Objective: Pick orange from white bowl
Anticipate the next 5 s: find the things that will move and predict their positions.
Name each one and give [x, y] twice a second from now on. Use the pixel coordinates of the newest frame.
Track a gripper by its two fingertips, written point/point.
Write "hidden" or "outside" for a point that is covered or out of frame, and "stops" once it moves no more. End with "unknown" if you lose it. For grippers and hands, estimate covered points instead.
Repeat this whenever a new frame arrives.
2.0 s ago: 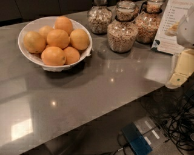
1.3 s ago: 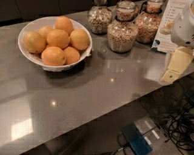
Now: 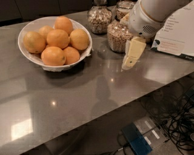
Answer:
robot gripper with cream fingers: [125, 68]/[120, 23] [118, 64]/[115, 21] [105, 57]/[103, 16] [96, 53]/[96, 17] [93, 53]/[94, 18] [90, 52]/[91, 17] [87, 50]/[87, 16] [83, 46]/[83, 23] [82, 46]/[81, 25] [81, 48]/[81, 24] [81, 51]/[80, 24]

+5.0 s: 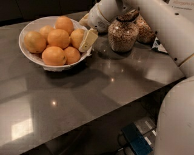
yellowish orange: [79, 39] [79, 39] [79, 39] [79, 39] [79, 39] [79, 40] [79, 40] [80, 35] [82, 31] [81, 30] [78, 25]
robot gripper with cream fingers: [81, 51]/[80, 24] [79, 51]/[78, 26] [78, 52]/[77, 28] [77, 53]/[76, 30] [77, 53]/[77, 31] [77, 53]/[77, 31] [77, 53]/[77, 31] [79, 48]/[78, 26] [81, 43]/[80, 22] [80, 42]/[79, 20] [77, 39]/[75, 15]

